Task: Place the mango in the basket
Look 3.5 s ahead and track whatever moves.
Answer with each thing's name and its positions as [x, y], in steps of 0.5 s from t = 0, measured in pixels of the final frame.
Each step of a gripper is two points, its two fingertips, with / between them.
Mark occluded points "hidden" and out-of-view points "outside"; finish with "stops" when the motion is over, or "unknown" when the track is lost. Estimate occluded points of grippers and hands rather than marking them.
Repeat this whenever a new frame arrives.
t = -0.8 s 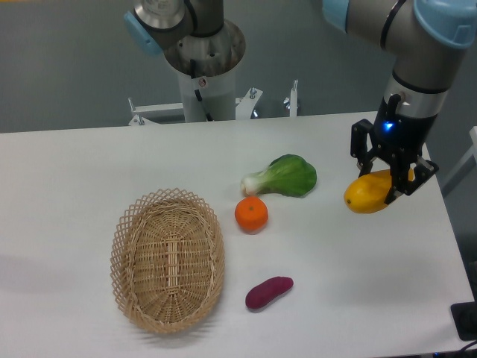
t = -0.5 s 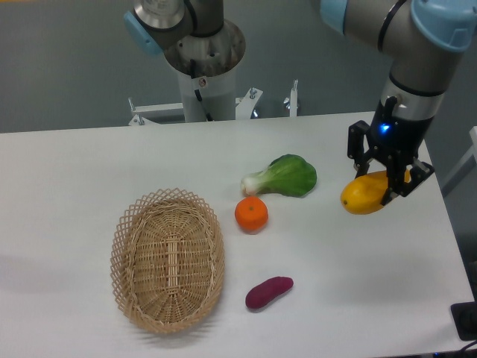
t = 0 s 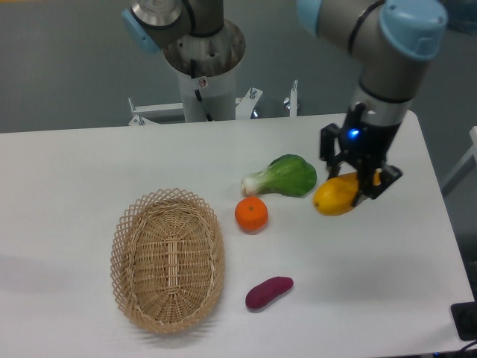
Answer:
yellow mango: [345, 192] [277, 218] [216, 244] [181, 268] [167, 273] [165, 277] stops
gripper: [354, 200]/[333, 184] [290, 227]/[269, 213] [222, 252]/[203, 240] [188, 279]/[171, 268] [174, 281]/[158, 270] [176, 285]/[149, 265] [186, 284]/[155, 261] [246, 268]/[207, 245]

